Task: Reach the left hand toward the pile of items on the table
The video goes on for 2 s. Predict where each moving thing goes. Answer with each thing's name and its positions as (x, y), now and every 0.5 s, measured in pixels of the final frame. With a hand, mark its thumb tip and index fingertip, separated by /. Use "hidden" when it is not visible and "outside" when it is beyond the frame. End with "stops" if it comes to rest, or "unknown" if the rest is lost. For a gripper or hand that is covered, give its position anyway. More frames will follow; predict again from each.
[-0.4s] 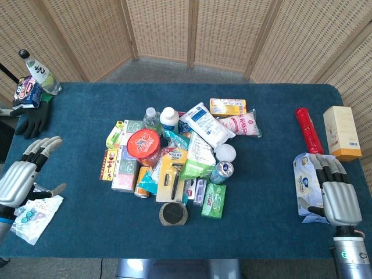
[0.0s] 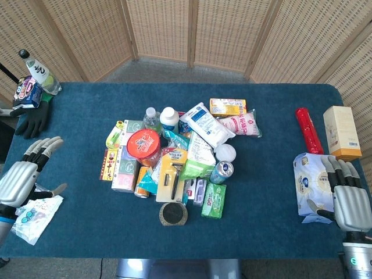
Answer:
left robot hand: (66, 185)/(63, 141) (83, 183)/(87, 142) (120, 166)/(126, 129) (142, 163)/(149, 125) (150, 157)/(157, 126)
right robot hand: (308, 201)/(323, 158) (306, 202)/(319, 159) (316, 205)/(333, 161) (322, 205)/(342, 162) (325, 205)/(345, 162)

